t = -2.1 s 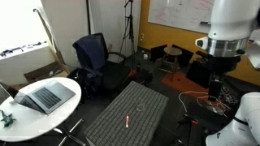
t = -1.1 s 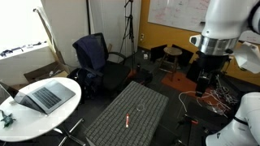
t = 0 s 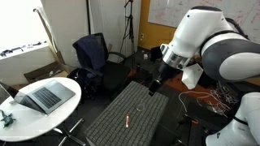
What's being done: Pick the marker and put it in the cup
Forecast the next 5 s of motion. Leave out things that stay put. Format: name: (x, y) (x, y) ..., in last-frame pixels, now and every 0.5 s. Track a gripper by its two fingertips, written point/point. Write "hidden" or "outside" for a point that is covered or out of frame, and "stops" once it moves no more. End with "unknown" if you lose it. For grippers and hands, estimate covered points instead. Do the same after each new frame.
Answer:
gripper: (159, 85)/(151, 94) (145, 89)/(133, 94) (136, 93)/(123, 95) (132, 94)/(120, 96) (133, 96)/(121, 97) (132, 98)/(121, 99) (133, 98)/(121, 99) (133, 101)/(122, 102) (131, 106)/(120, 107) (132, 110)/(121, 111) (132, 112)/(122, 113)

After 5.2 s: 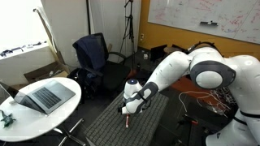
red and white marker: (127, 120) (127, 120) (127, 120) (127, 120) (127, 120) (126, 120) (126, 118) (126, 113) hidden hidden hidden
gripper: (132, 113)/(122, 114) (131, 115)/(121, 116) (131, 117)/(121, 118) (131, 119)/(121, 120) (129, 120)/(123, 121) (127, 121)/(125, 121) (127, 118)/(125, 118) (126, 113)/(124, 113) (130, 109)/(128, 109) (135, 107)/(133, 107) (139, 104)/(137, 104)

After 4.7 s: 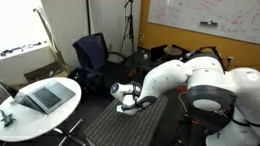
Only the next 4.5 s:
gripper: (137, 105)/(135, 105) (141, 102)/(139, 102) (144, 98)/(143, 98) (144, 96)/(143, 95) (143, 97)/(142, 96) (142, 97)/(140, 97) (142, 98)/(137, 96) (142, 98)/(135, 96) (143, 96)/(135, 93) (144, 93)/(136, 90)

